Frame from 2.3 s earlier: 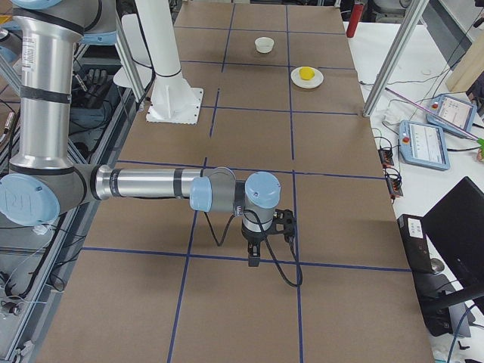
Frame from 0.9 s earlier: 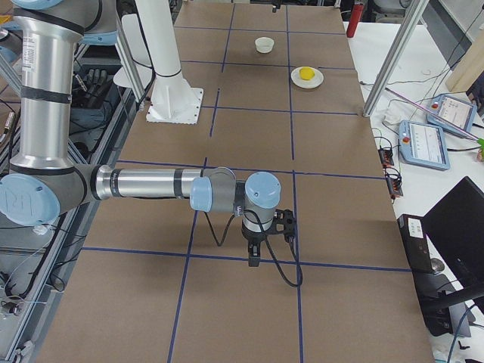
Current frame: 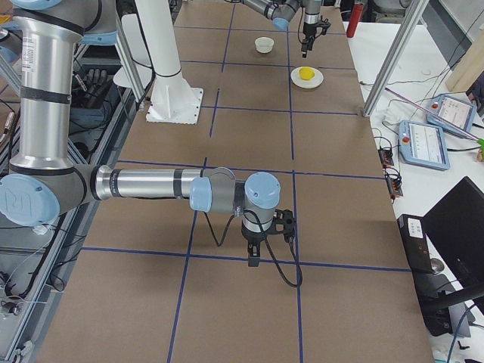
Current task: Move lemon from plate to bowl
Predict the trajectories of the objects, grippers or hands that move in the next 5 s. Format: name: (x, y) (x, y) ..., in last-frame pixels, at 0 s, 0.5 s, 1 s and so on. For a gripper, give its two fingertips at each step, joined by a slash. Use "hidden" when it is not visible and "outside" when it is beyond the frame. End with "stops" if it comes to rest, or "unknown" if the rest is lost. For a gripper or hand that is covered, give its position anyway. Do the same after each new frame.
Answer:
yellow lemon: (306, 73) (306, 73) (306, 73) (307, 73) (308, 73) (310, 70) (302, 57) (285, 47) (268, 36) (265, 39) (263, 42)
right gripper: (304, 57)/(309, 50) (305, 66)/(310, 58) (306, 74)/(311, 66) (304, 77)/(308, 70) (304, 78)/(308, 71) (306, 75)/(310, 69) (299, 62)/(302, 56) (281, 52)/(285, 46) (264, 41)/(268, 35) stops

